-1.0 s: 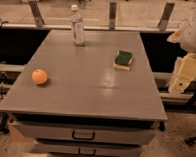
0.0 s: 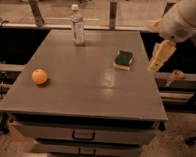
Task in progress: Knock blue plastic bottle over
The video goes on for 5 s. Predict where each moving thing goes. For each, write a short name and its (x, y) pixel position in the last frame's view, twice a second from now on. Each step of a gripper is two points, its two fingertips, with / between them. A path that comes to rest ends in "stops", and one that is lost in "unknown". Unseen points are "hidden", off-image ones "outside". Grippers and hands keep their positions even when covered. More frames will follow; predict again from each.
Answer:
clear plastic bottle with blue label: (77, 27) (77, 27) (77, 27) (77, 27) (77, 27) (77, 27) (77, 27) (78, 27) (80, 25) (81, 19) (81, 13)
robot gripper with yellow fingers: (150, 71)/(149, 29) (128, 58)/(129, 19) (118, 52)/(117, 15) (107, 51)/(111, 18) (93, 46)/(100, 18) (78, 40)/(88, 18) (66, 36)/(77, 18) (68, 32)/(74, 22) (73, 29)/(76, 24) (74, 23)/(77, 17) (74, 18)/(77, 12)

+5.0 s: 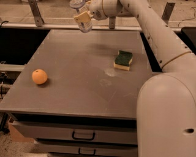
clear plastic bottle with blue label: (81, 13) (83, 25) (86, 37) (87, 46) (85, 50) (80, 48) (75, 47) (72, 37) (70, 32) stops
robot gripper with yellow fingers: (74, 18)/(77, 12) (80, 32)/(80, 23) (86, 46)/(84, 35) (90, 54)/(86, 42) (90, 58)/(86, 45) (92, 60)/(82, 41) (95, 63)/(78, 37) (99, 63)/(84, 36) (104, 62)/(89, 34) (108, 57)/(98, 27) (116, 47)/(115, 13)

